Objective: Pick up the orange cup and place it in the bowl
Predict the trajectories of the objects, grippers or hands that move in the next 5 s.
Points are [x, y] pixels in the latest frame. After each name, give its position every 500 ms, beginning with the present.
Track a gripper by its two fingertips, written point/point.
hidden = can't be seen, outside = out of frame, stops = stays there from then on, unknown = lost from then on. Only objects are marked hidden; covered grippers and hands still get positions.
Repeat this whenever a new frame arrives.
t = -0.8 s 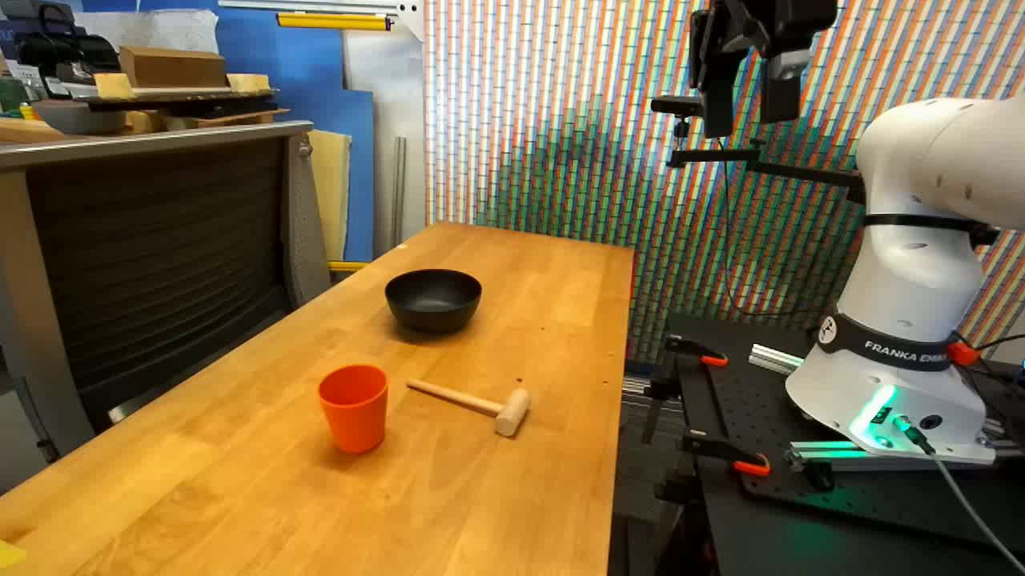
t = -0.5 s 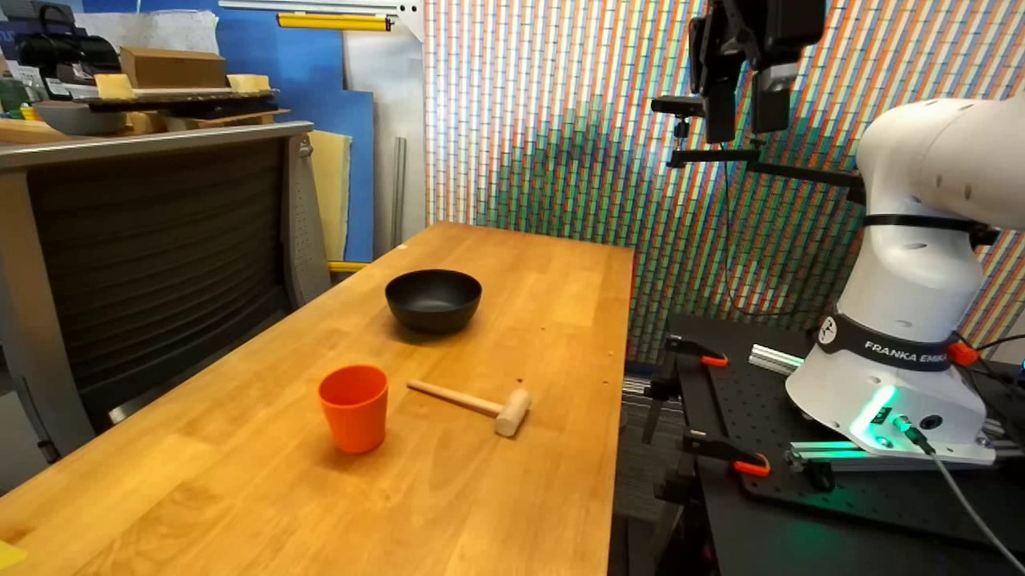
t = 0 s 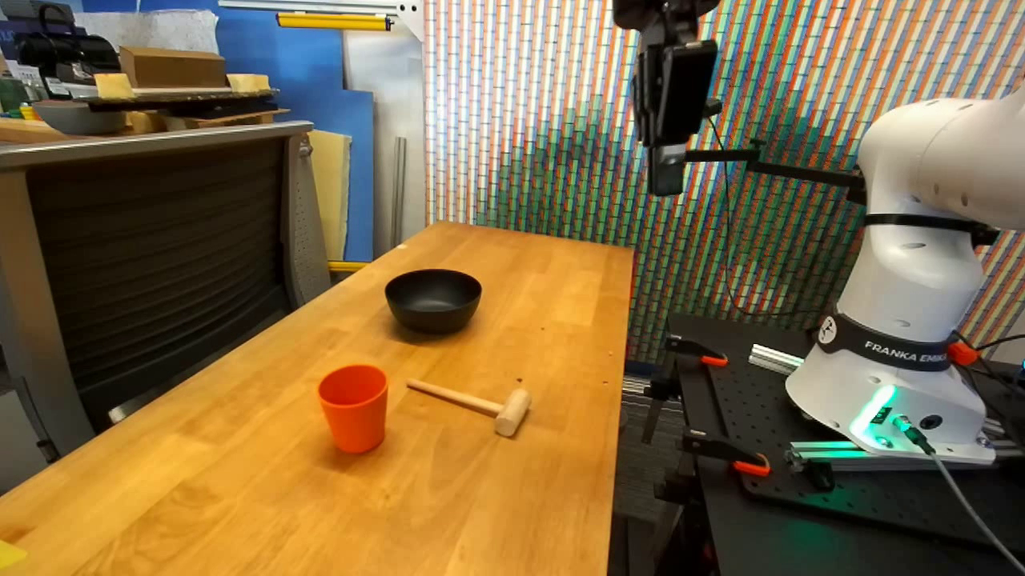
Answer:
orange cup: [354, 408] [354, 408] [354, 408] [354, 408] [355, 409] [357, 412] [366, 382] [397, 307] [434, 248] [442, 248] [438, 270]
gripper: [659, 192]/[666, 194] [534, 264]/[534, 266] [442, 322]/[437, 346] [393, 331]/[371, 375] [397, 354]/[374, 398] [383, 383]/[374, 406] [382, 378]/[381, 381] [418, 293]/[416, 294] [459, 229]/[456, 230] [472, 249]/[469, 249] [470, 293]/[467, 294]

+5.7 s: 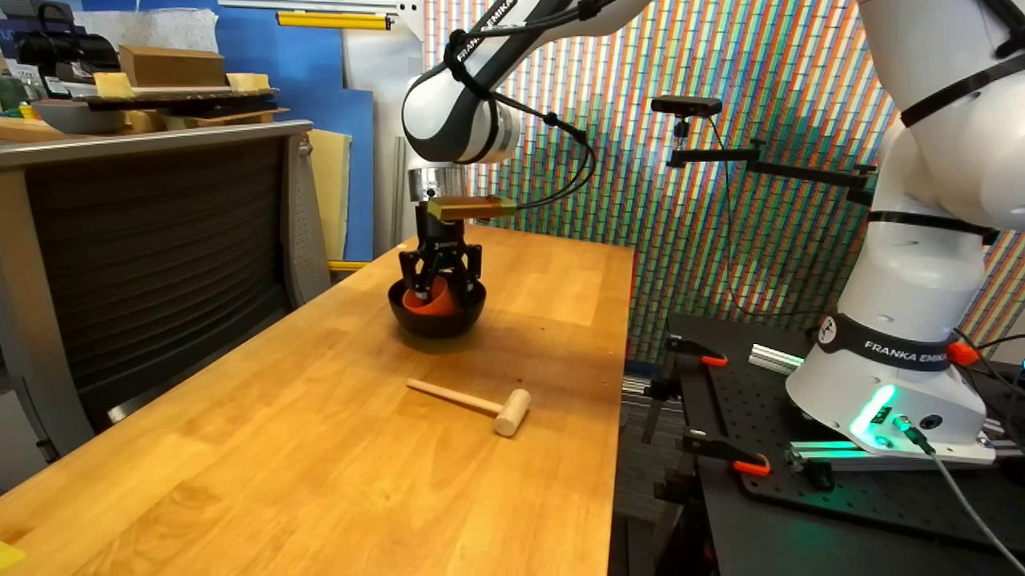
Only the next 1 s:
gripper: [464, 307]/[432, 314] [458, 281]/[413, 290] [510, 252]/[480, 265]

